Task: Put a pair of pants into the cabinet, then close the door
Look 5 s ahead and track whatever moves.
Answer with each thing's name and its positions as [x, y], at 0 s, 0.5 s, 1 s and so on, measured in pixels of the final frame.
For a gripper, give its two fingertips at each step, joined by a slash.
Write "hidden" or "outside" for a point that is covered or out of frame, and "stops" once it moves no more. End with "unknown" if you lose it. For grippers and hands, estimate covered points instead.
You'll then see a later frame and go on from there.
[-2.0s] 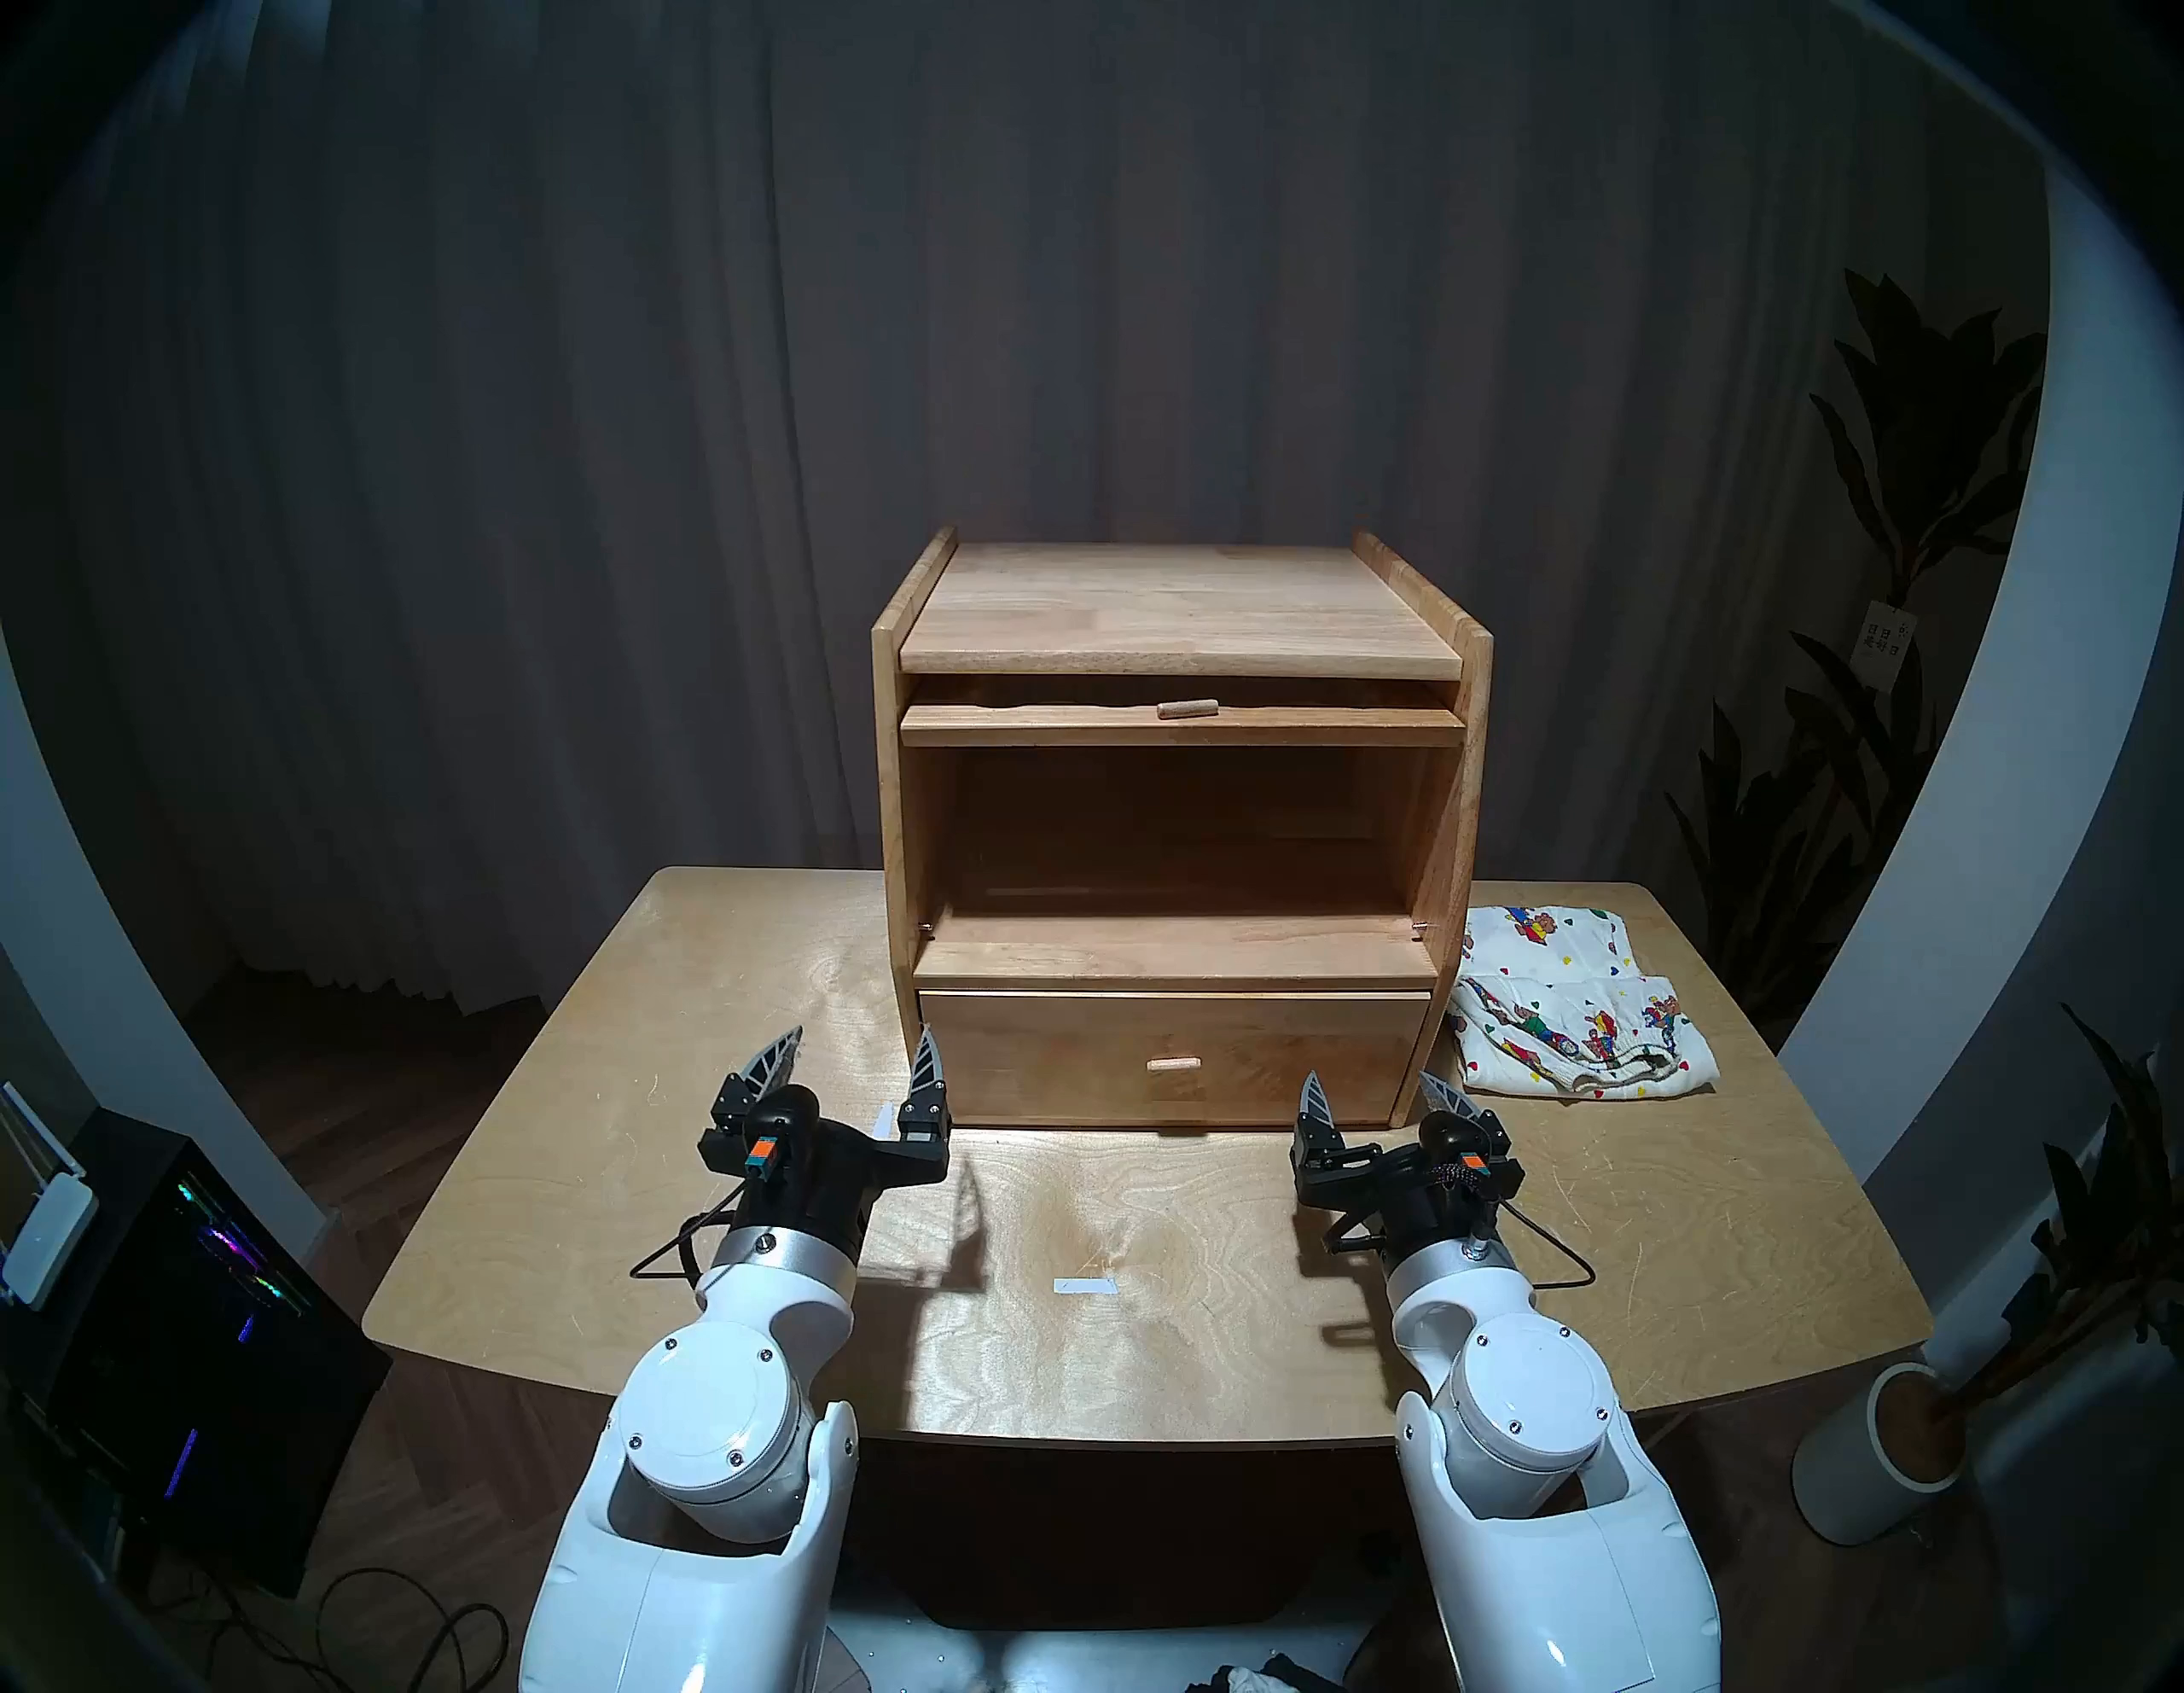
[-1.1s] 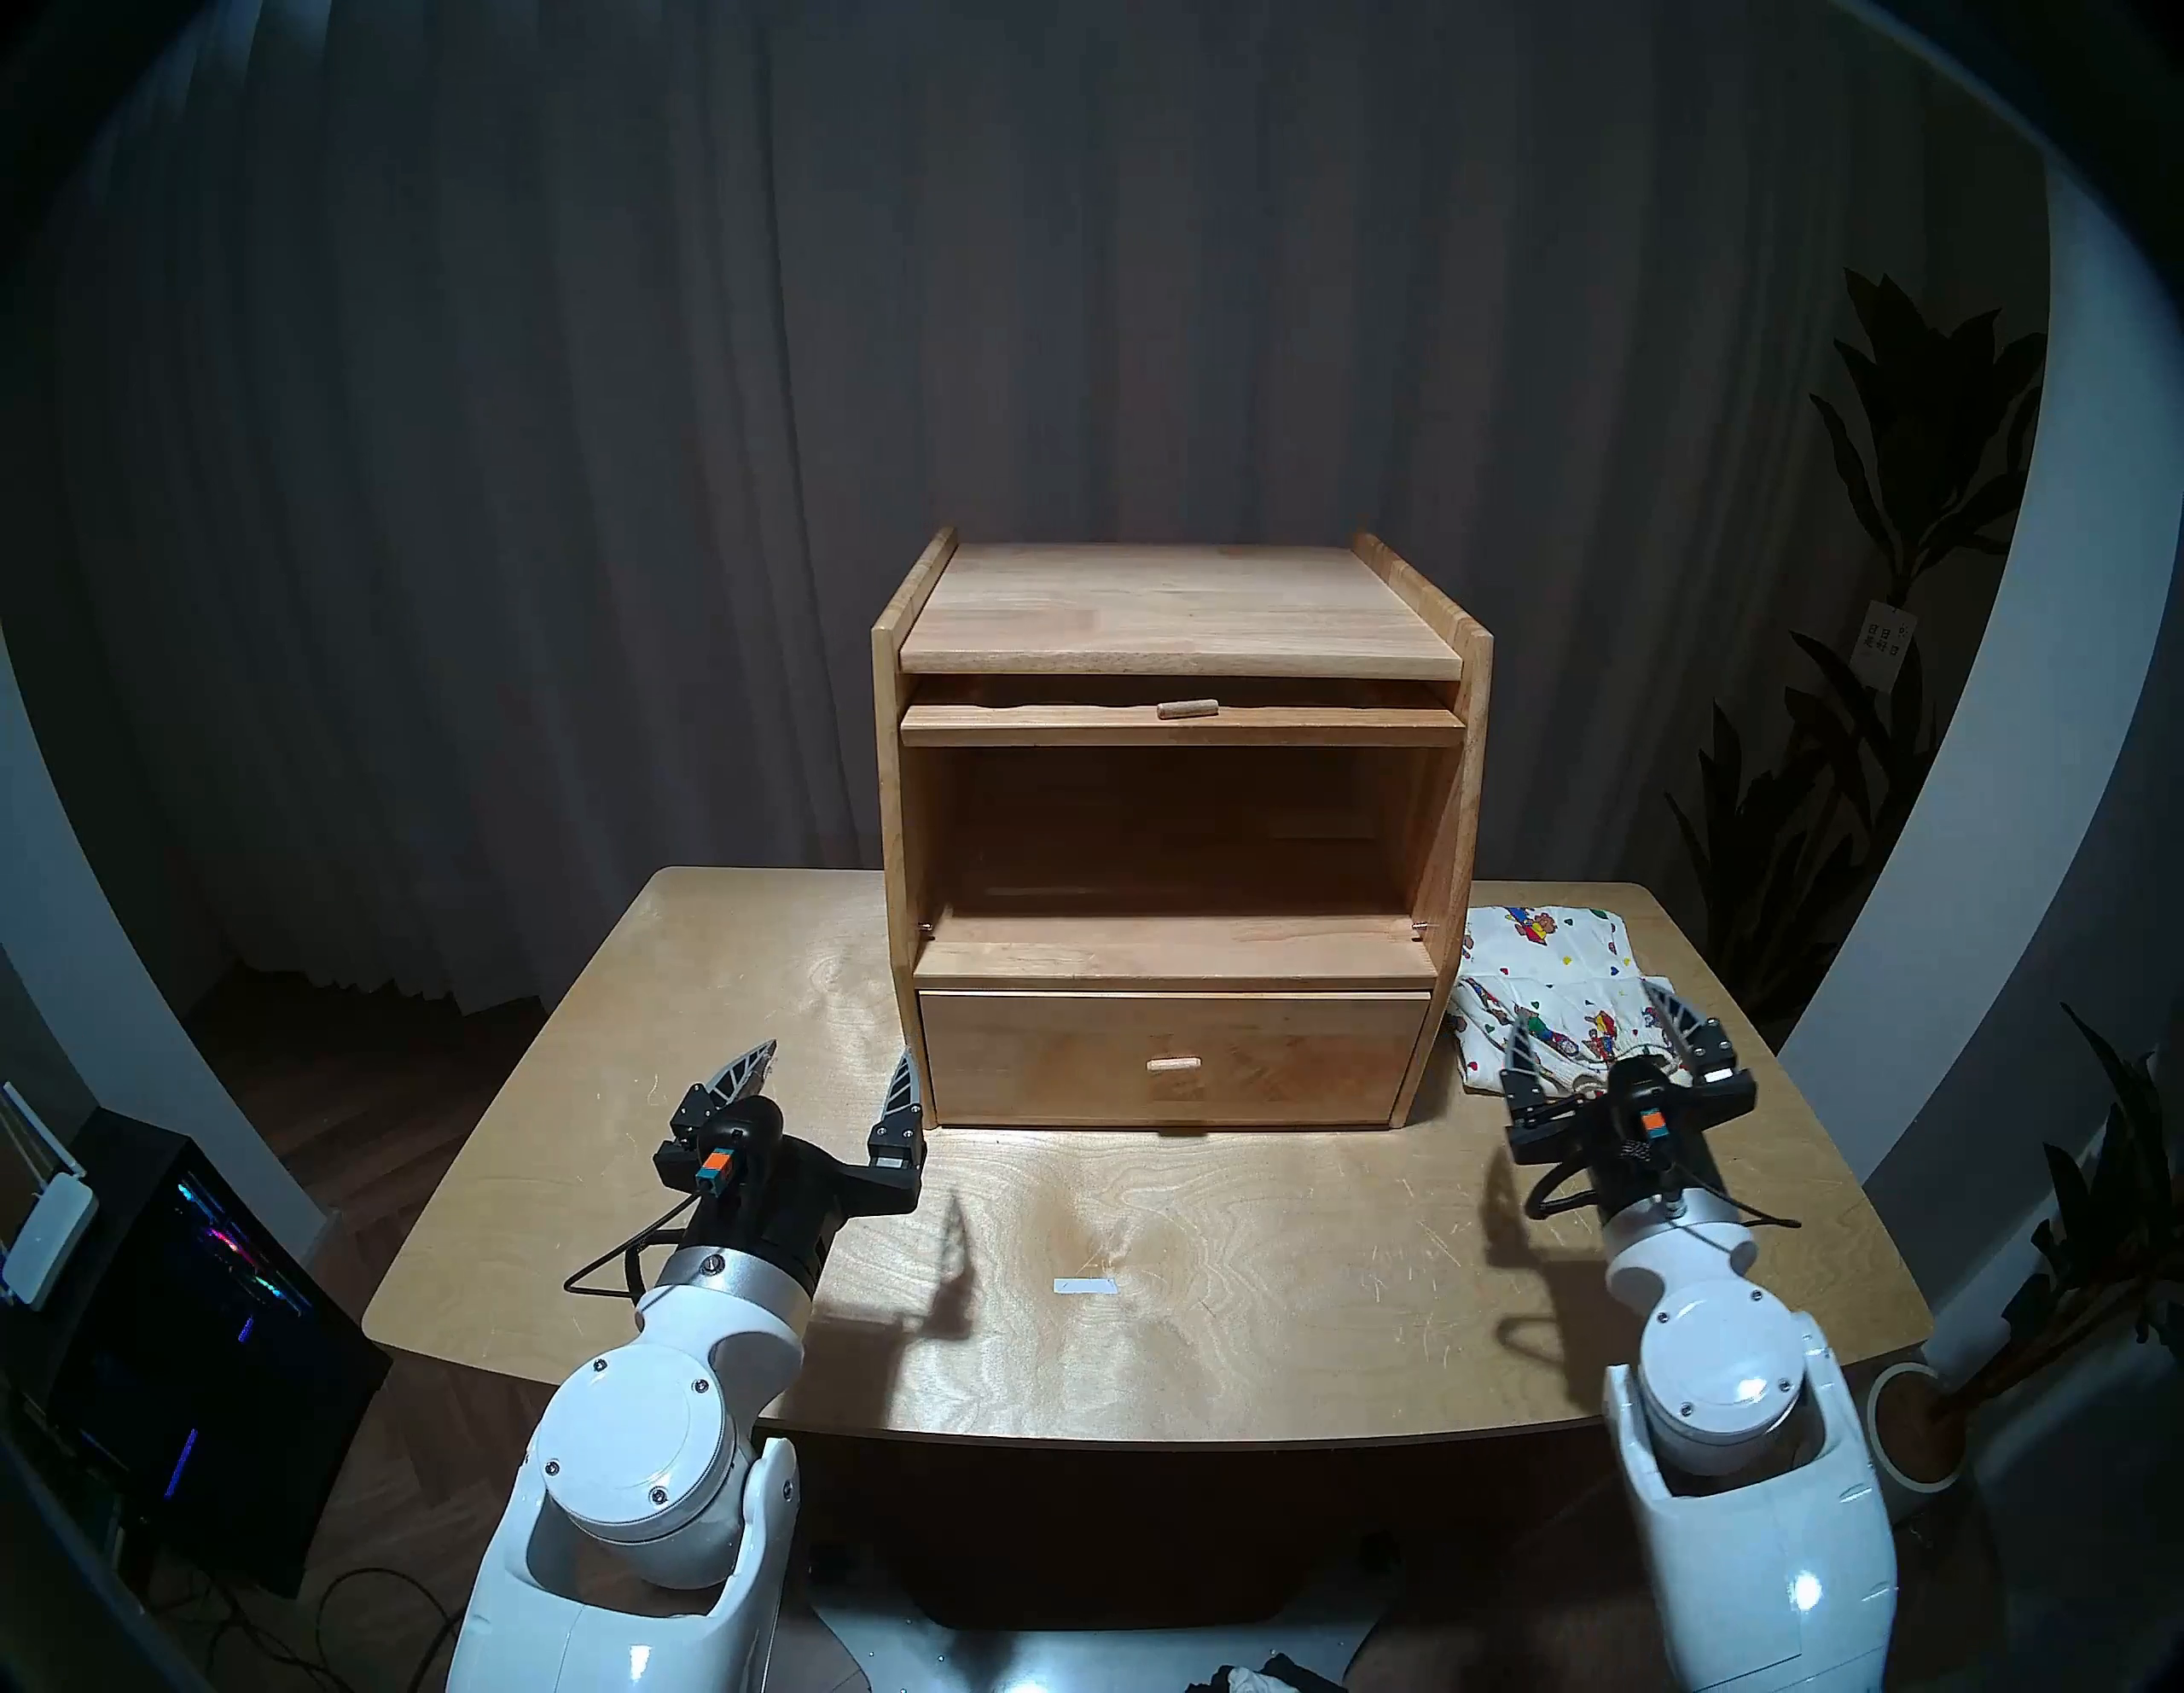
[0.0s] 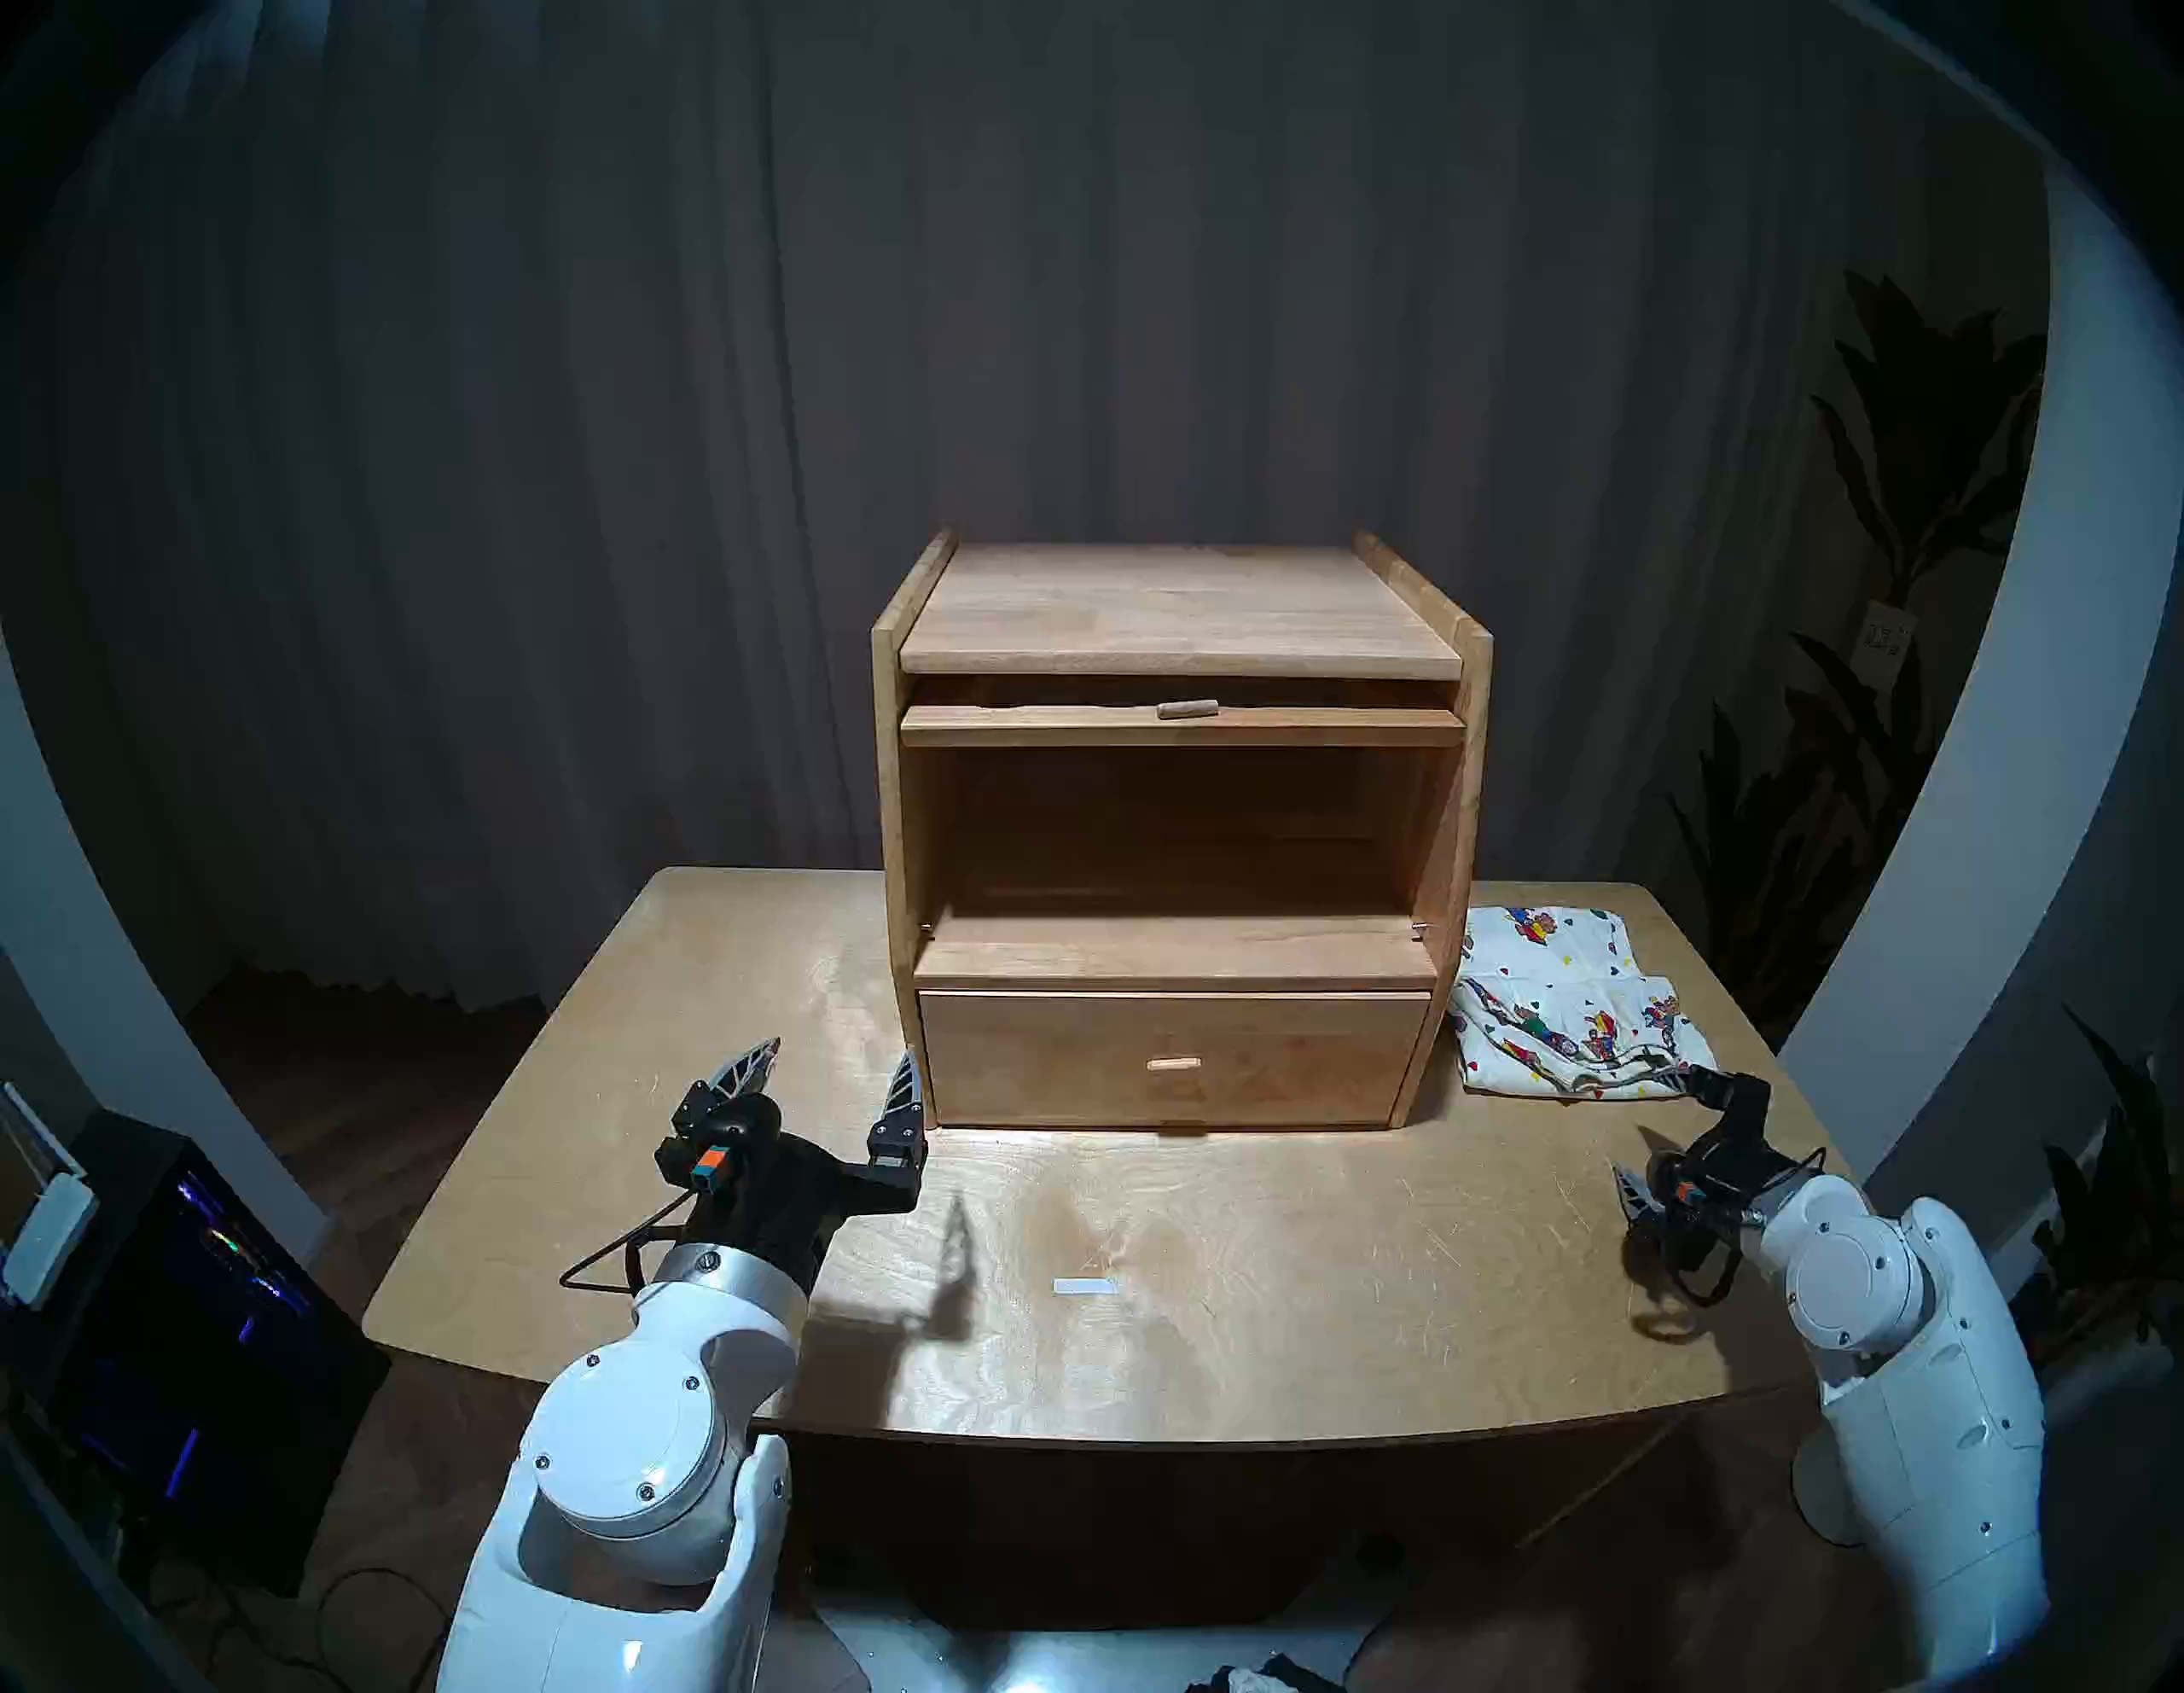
white pants with colorful print: [1570, 1007] [1565, 997] [1560, 987] [1555, 960] [1570, 836] [1627, 610] [1519, 403] [1258, 378] [1055, 582] [1019, 819] [1087, 949]
robot's right gripper: [1653, 1080]/[1619, 1167] [1626, 1048]/[1617, 1135] [1601, 1013]/[1594, 1092] [1590, 1026]/[1590, 1029] [1651, 791]/[1649, 794] [1742, 502]/[1739, 504] [1663, 255]/[1659, 257] [1413, 185]/[1407, 187] [1154, 429]/[1149, 432] [1087, 753]/[1083, 755] [1201, 923]/[1199, 925]

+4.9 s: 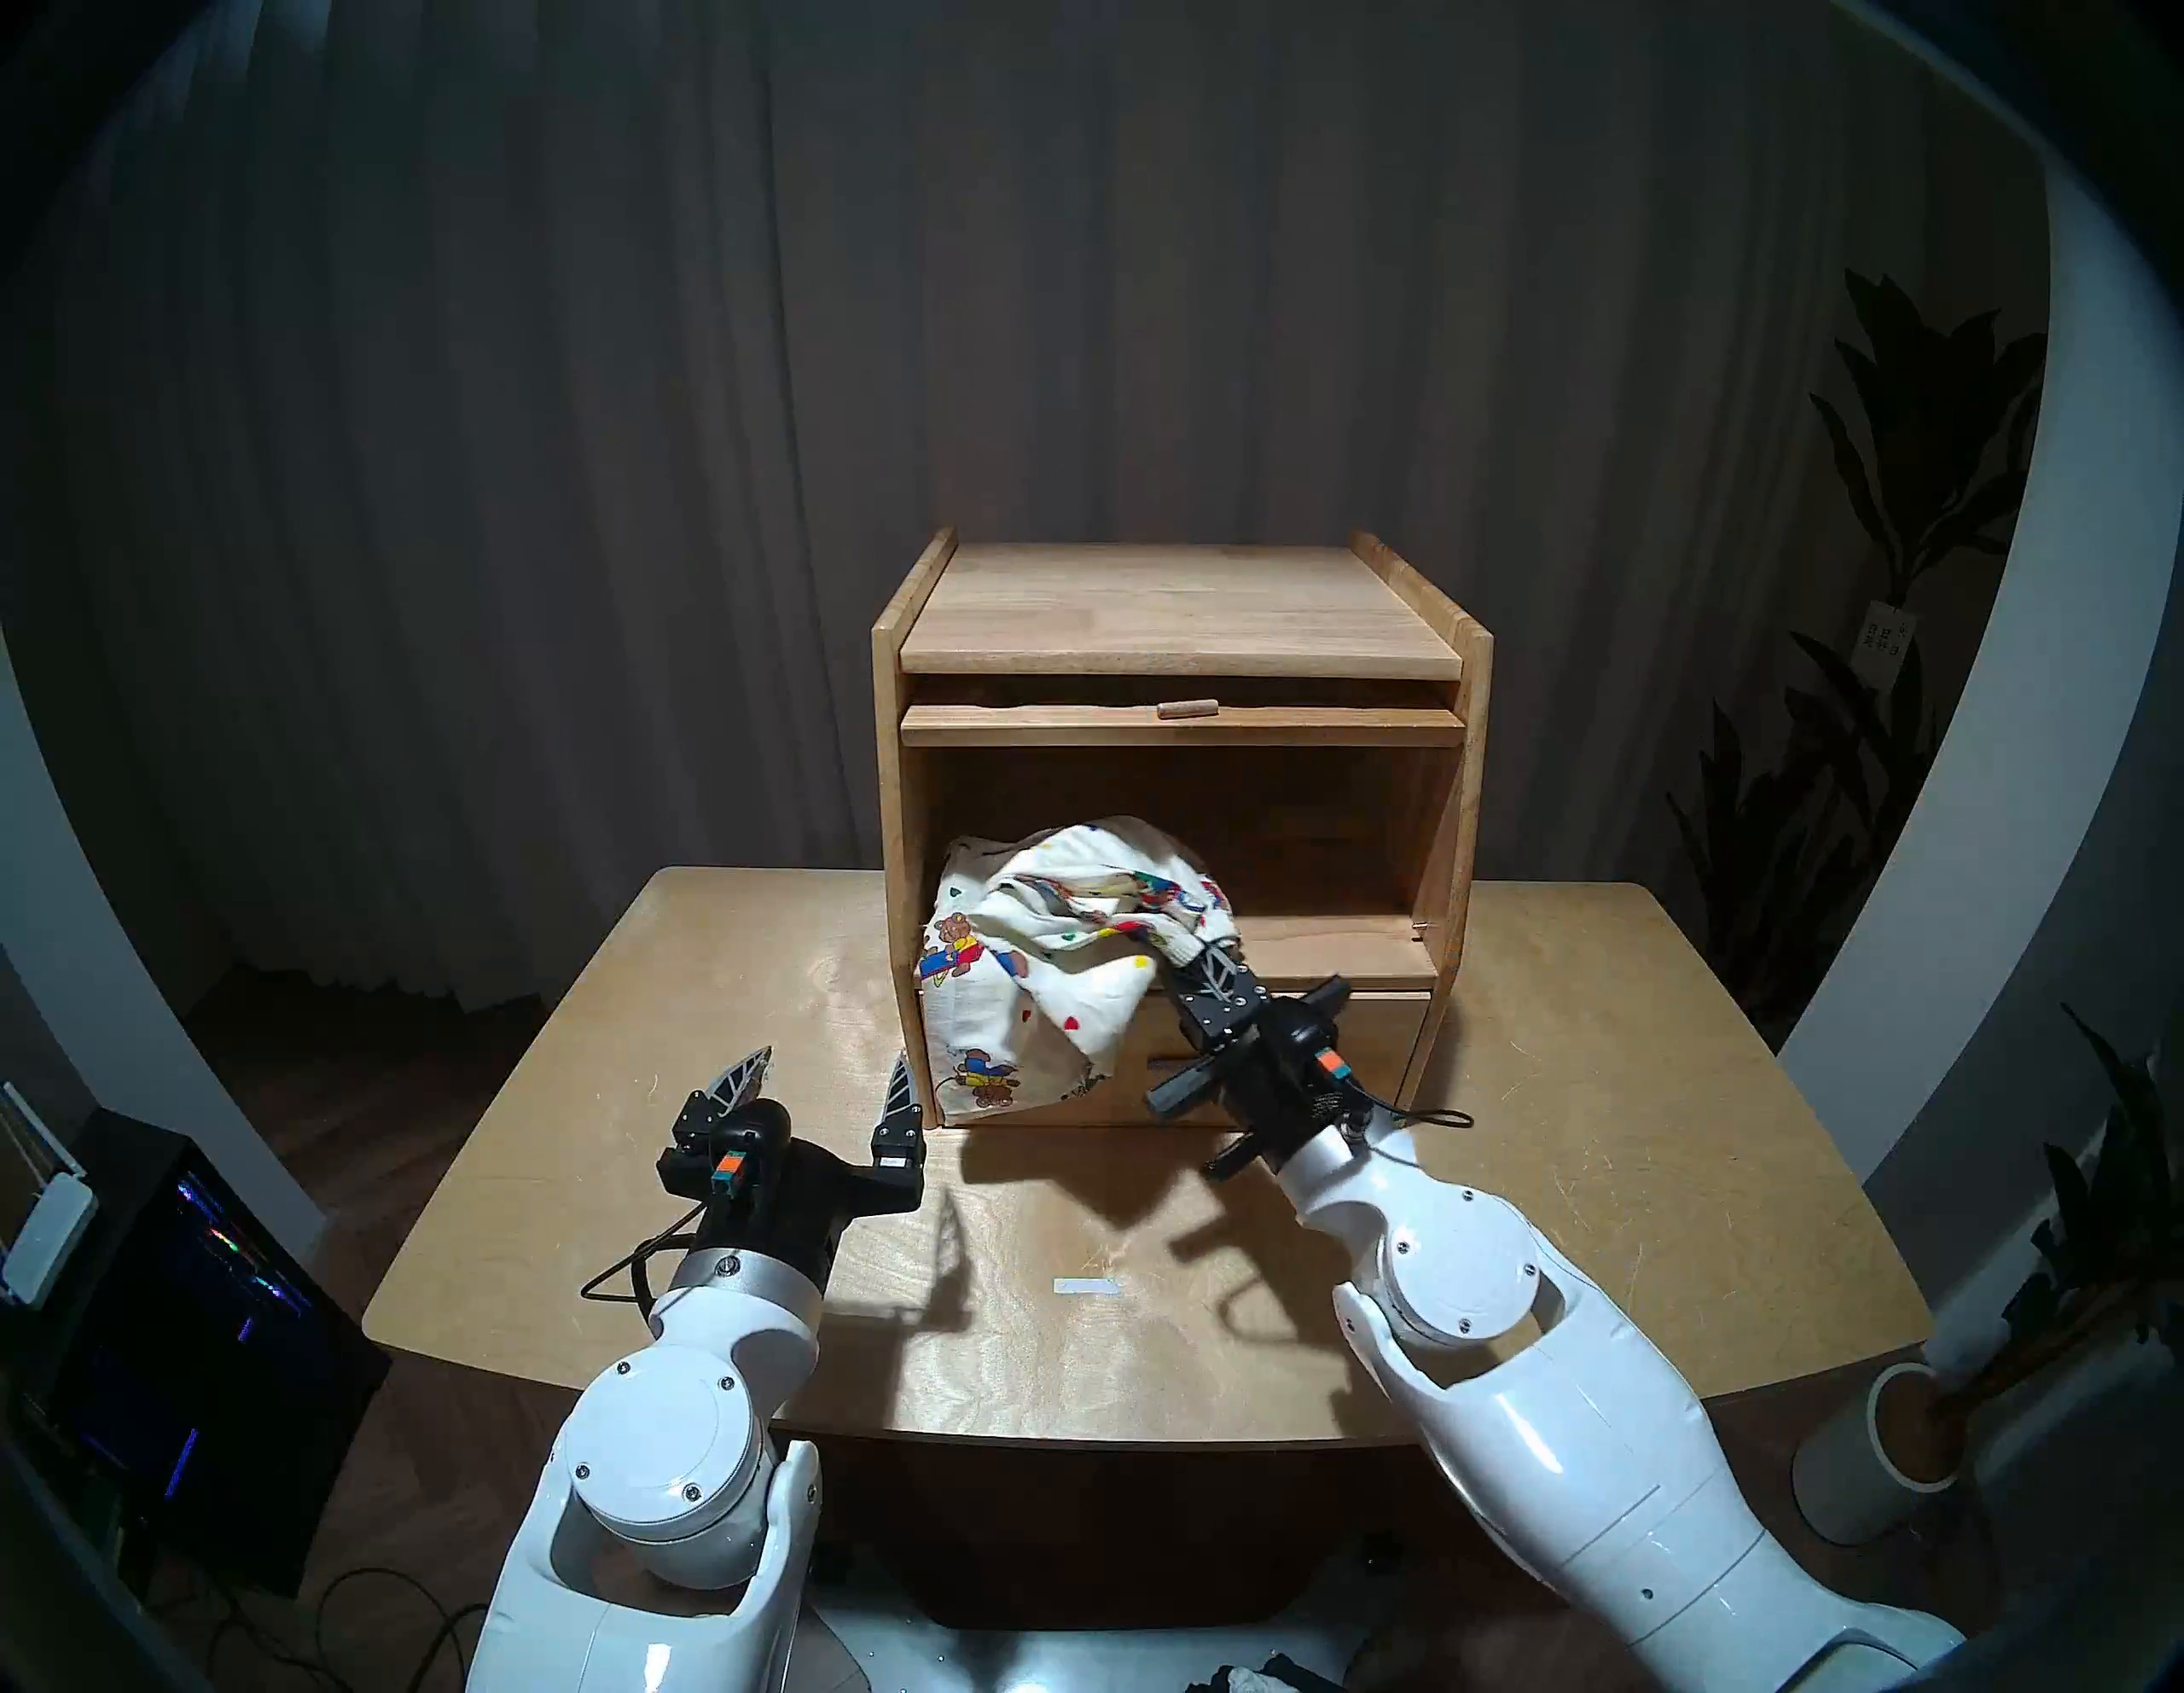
white pants with colorful print: [1058, 949] [1205, 949] [1143, 932] [1153, 918] [1153, 881] [1162, 849] stops
robot's right gripper: [1160, 933]/[1157, 935] [1330, 861]/[1326, 861] [1261, 845]/[1257, 844] [1266, 834]/[1263, 833] [1244, 822]/[1241, 821] [1256, 791]/[1253, 790] [1225, 765]/[1222, 765] [1322, 747]/[1226, 736] [1327, 797]/[1227, 790] [1333, 803]/[1226, 794] [1287, 816]/[1283, 816]

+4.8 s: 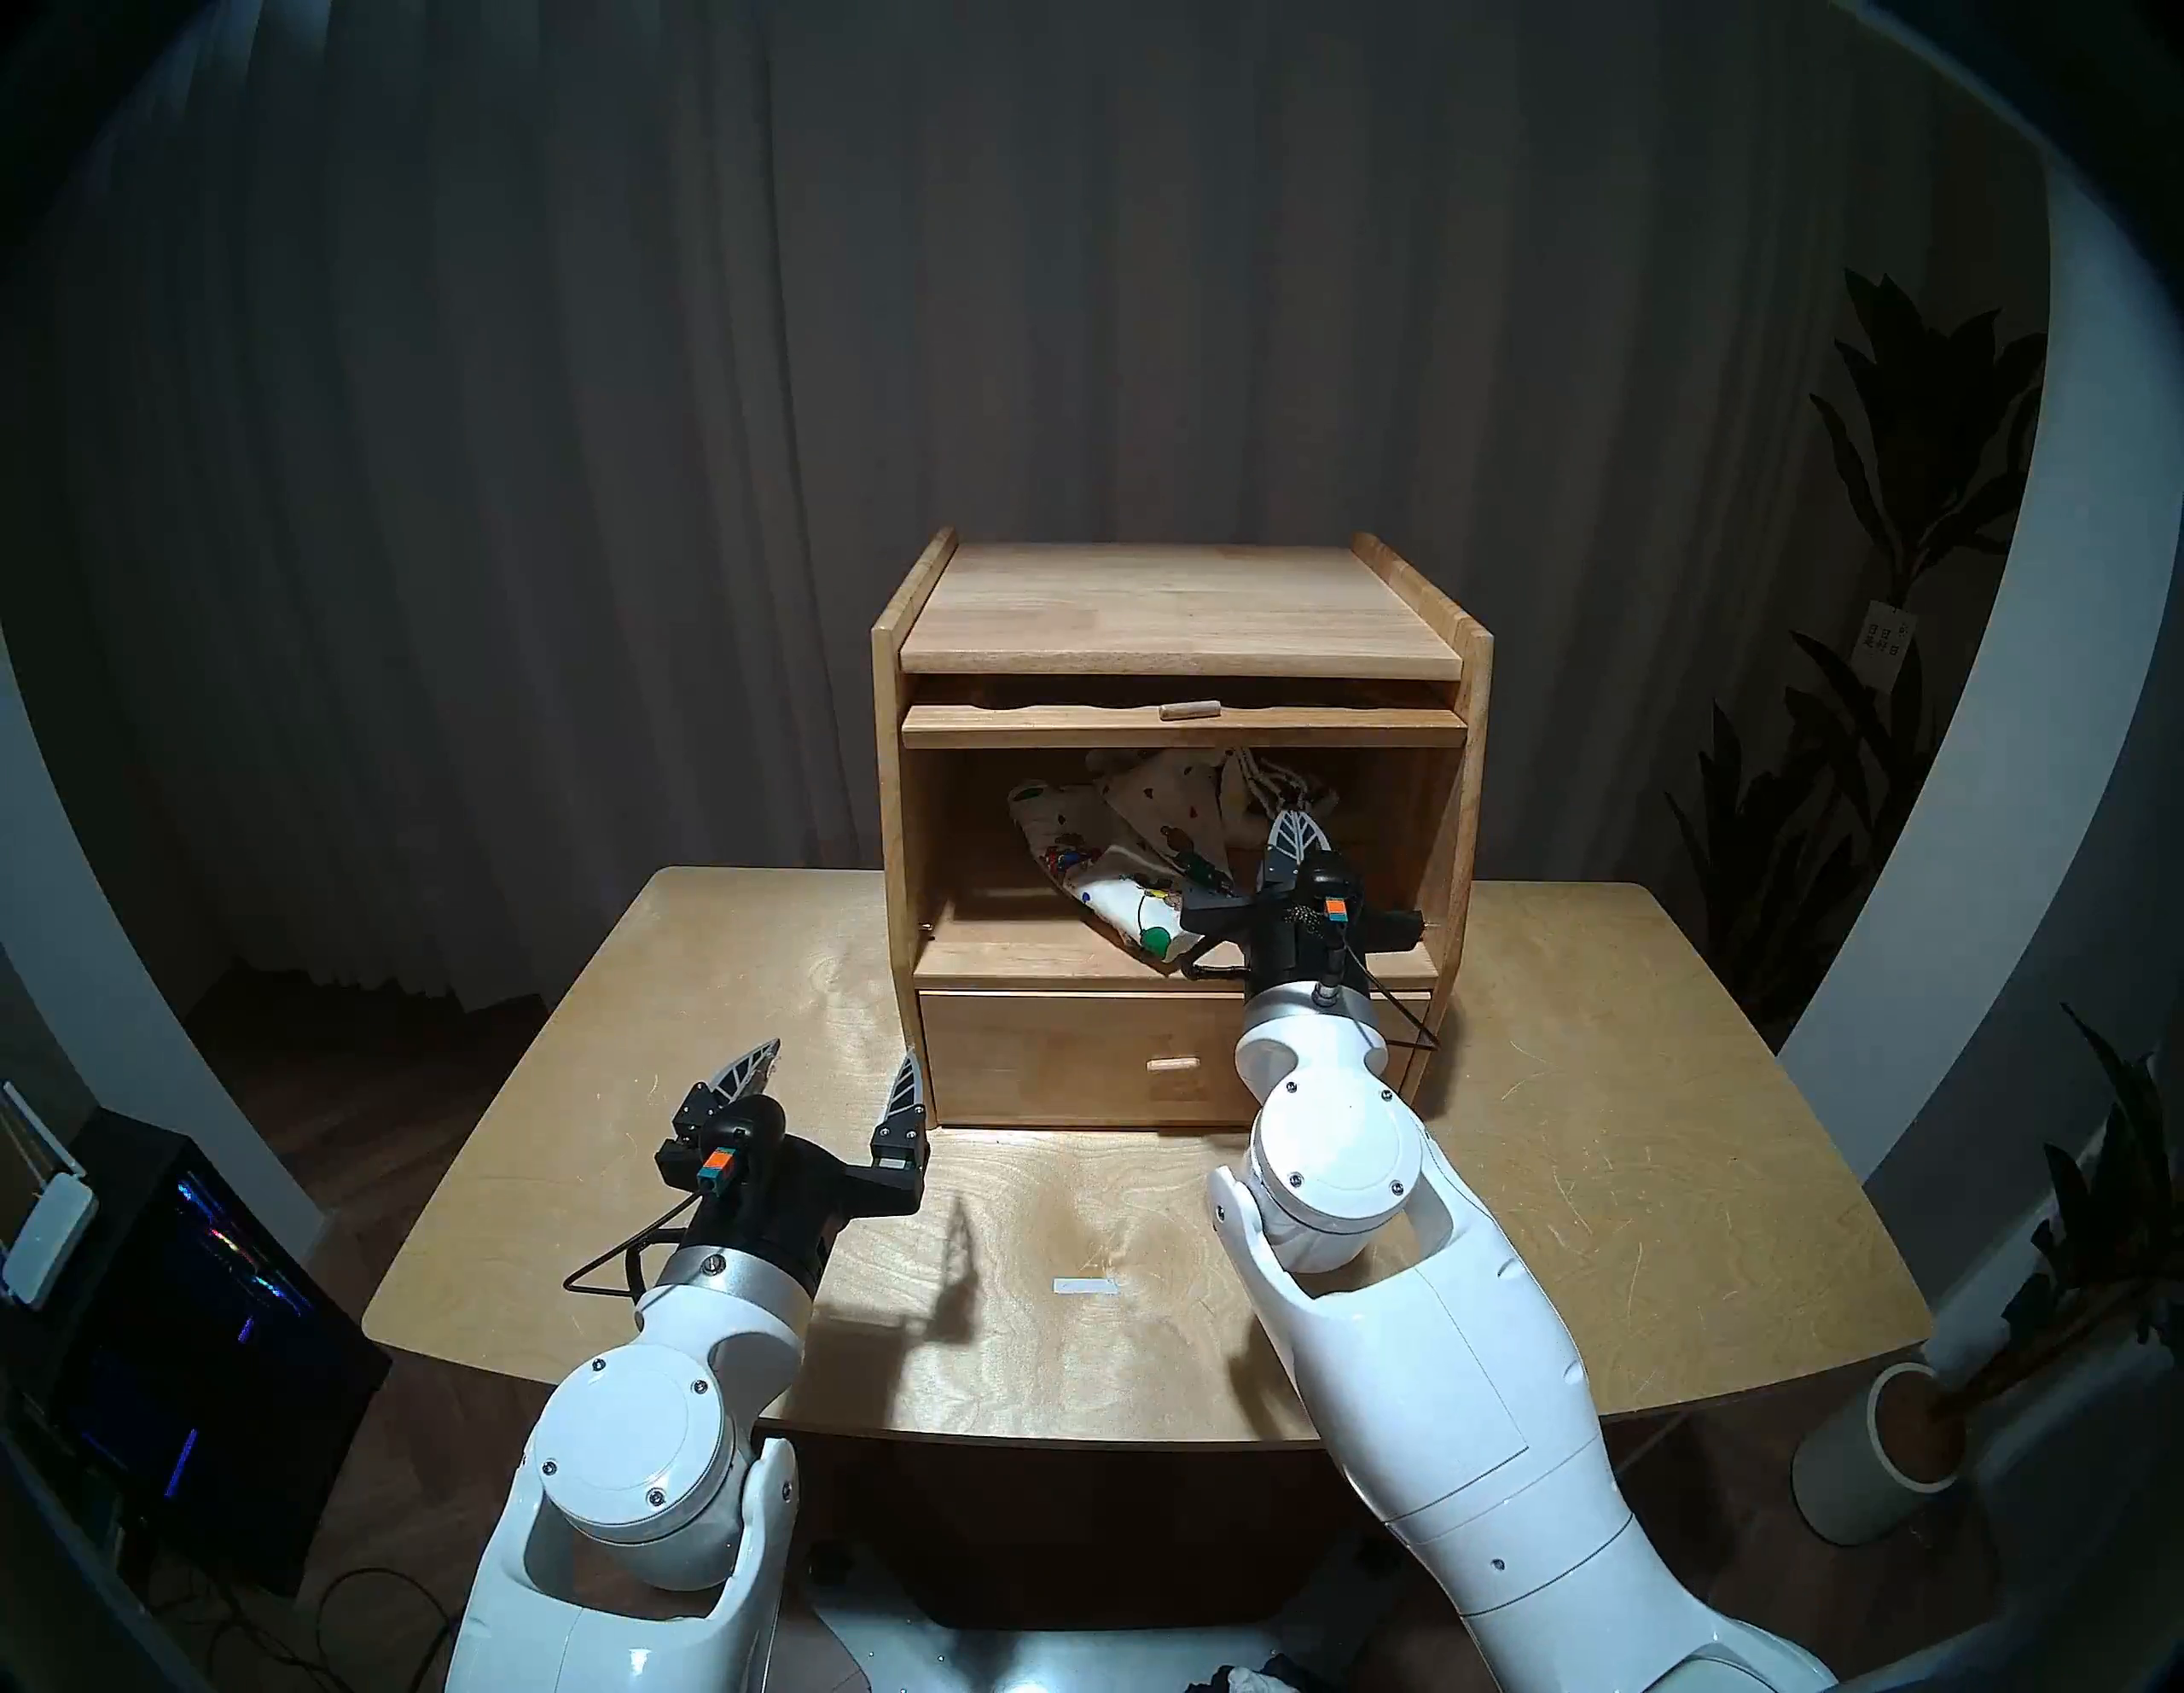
robot's right gripper: [1311, 809]/[1269, 804] [1265, 855]/[1262, 855] [1215, 947]/[1211, 947] [1207, 960]/[1204, 961] [1190, 972]/[1186, 973] [1167, 928]/[1163, 929] [1142, 891]/[1138, 891] [1129, 861]/[1126, 862] [1051, 840]/[1048, 841] [1003, 831]/[904, 882] [886, 537]/[749, 589]

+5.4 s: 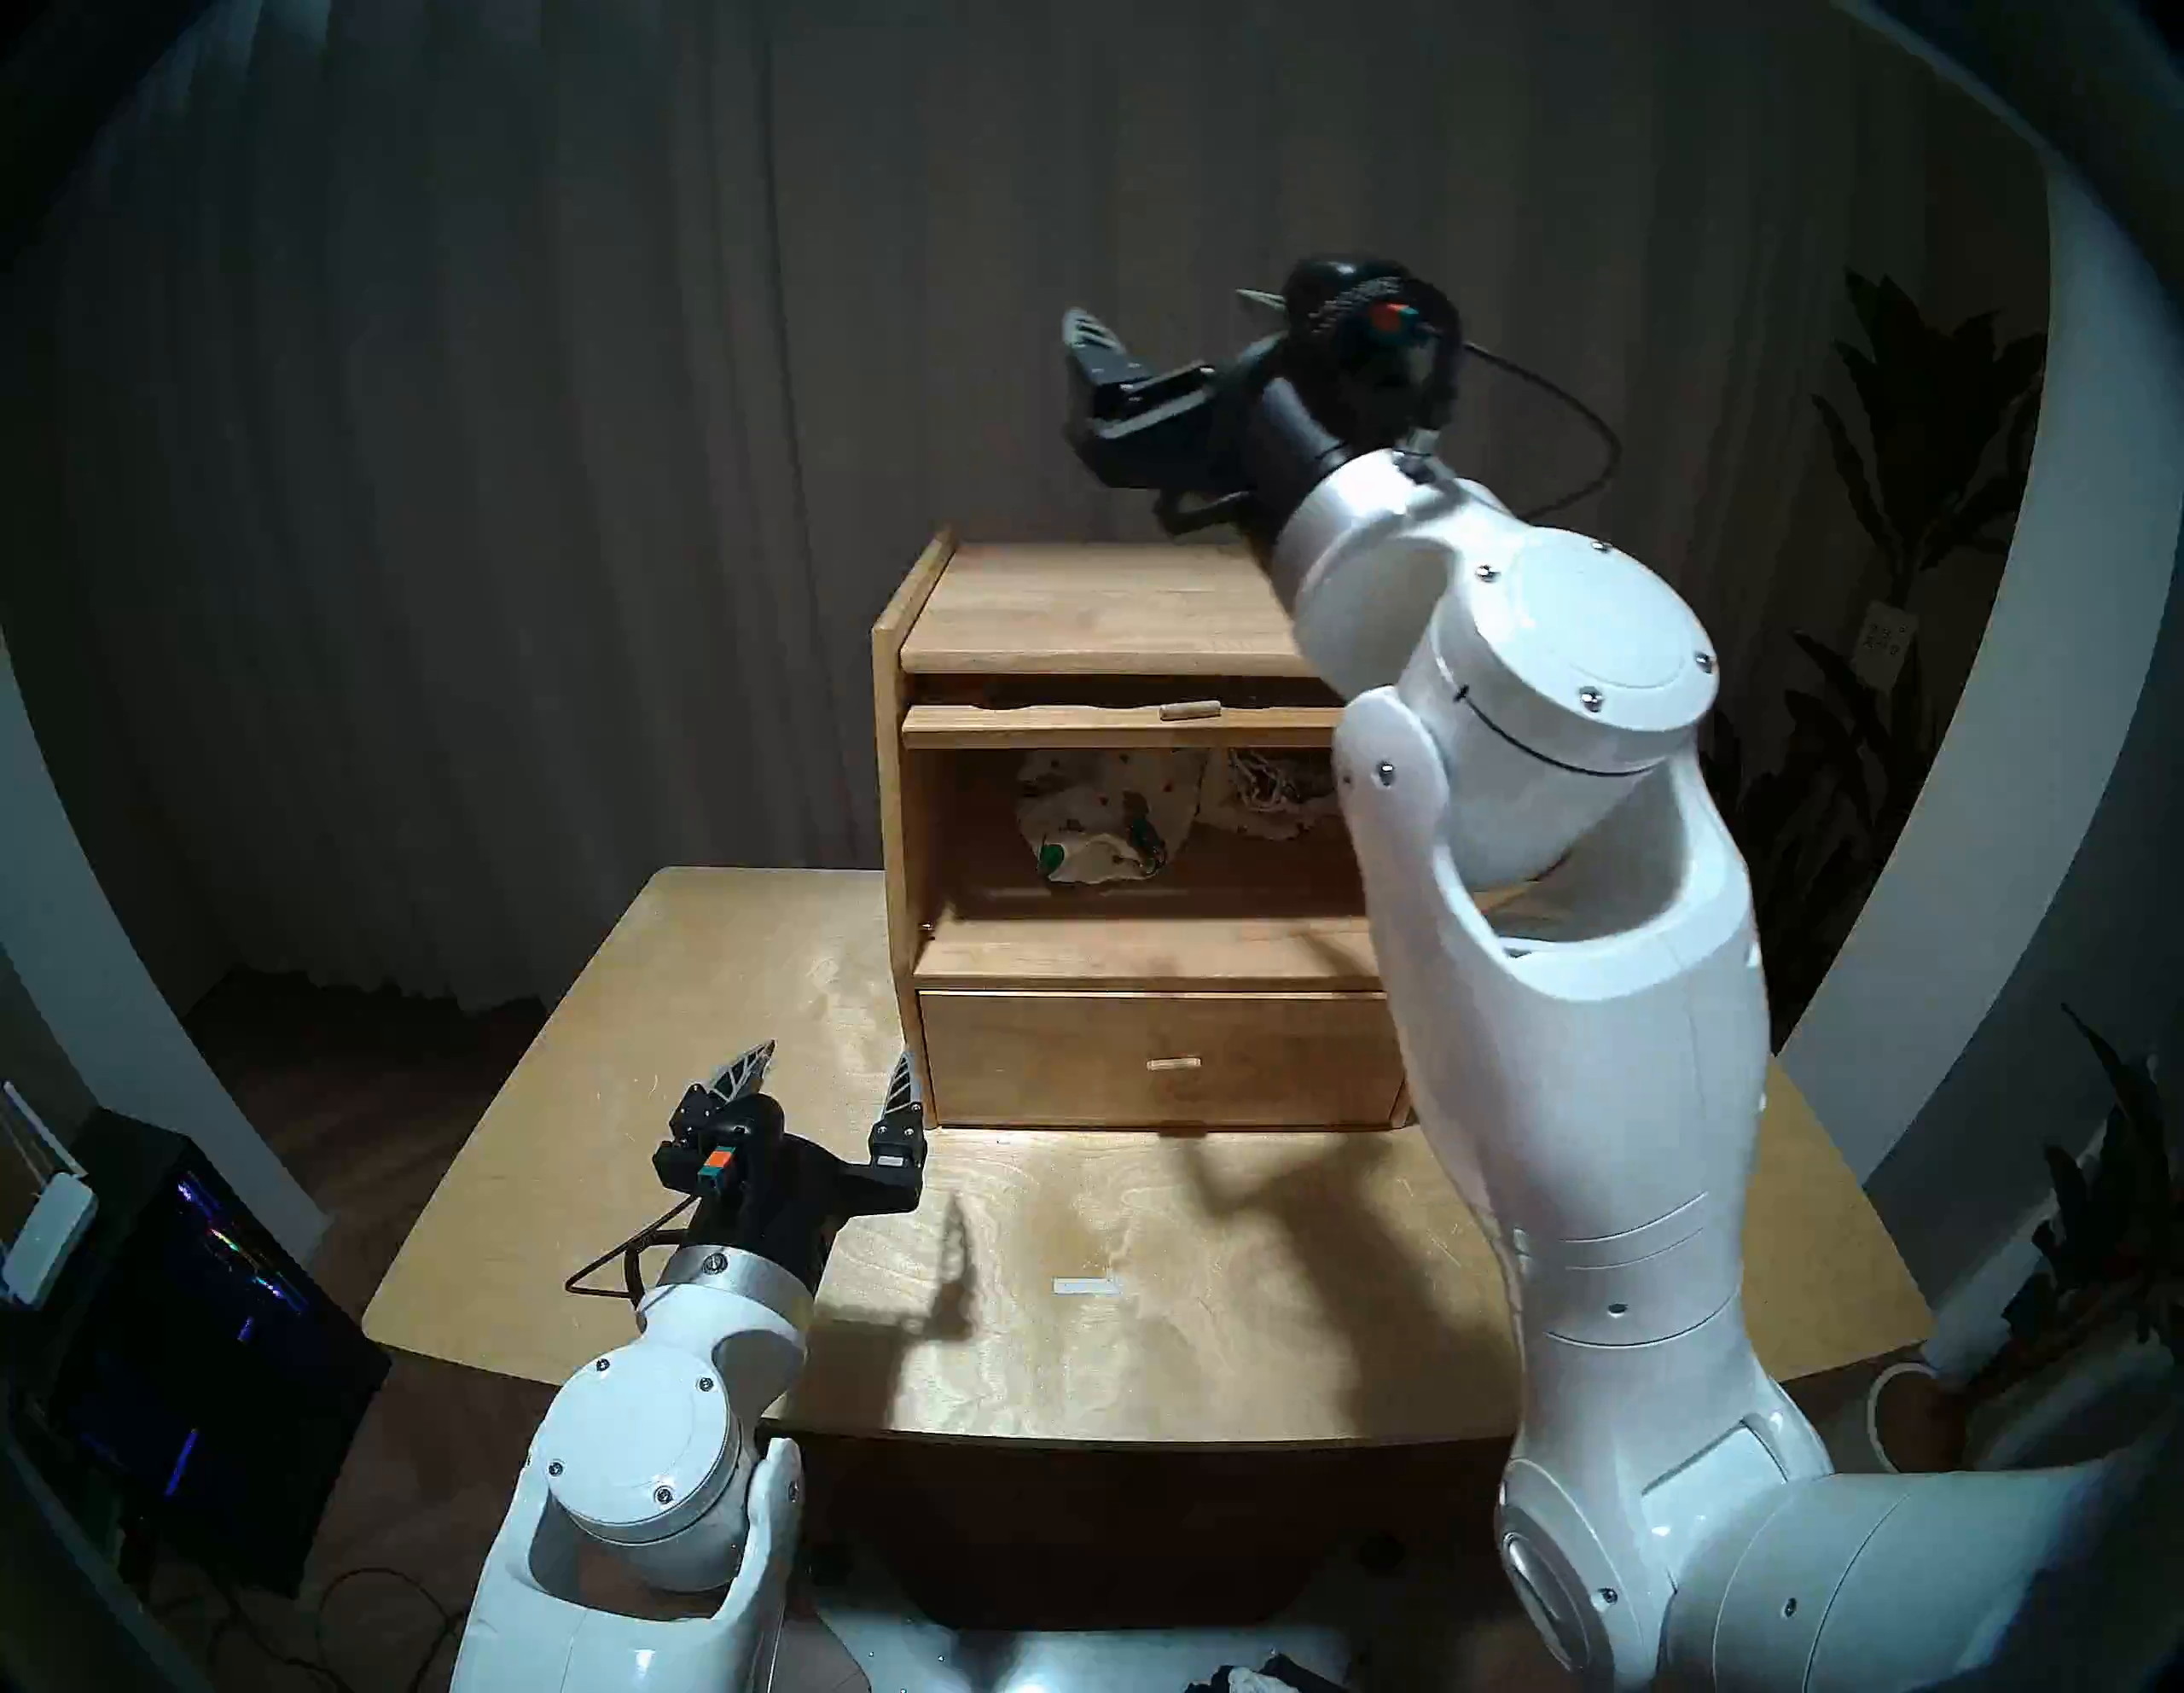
robot's left gripper: [781, 1041]/[900, 1051] [782, 1043]/[900, 1053] [781, 1040]/[900, 1051] [781, 1036]/[899, 1046] [790, 1000]/[913, 1015] [832, 852]/[959, 925] [894, 780]/[979, 899] [1015, 800]/[1019, 925] [958, 738]/[975, 860] [1049, 732]/[1055, 847] [1042, 681]/[1038, 789]
robot's right gripper: [1251, 291]/[1098, 306] [1629, 521]/[1499, 520] [1793, 758]/[1681, 739] [1743, 785]/[1654, 748] [1703, 799]/[1619, 785] [1700, 792]/[1617, 787] [1696, 792]/[1614, 789] stops

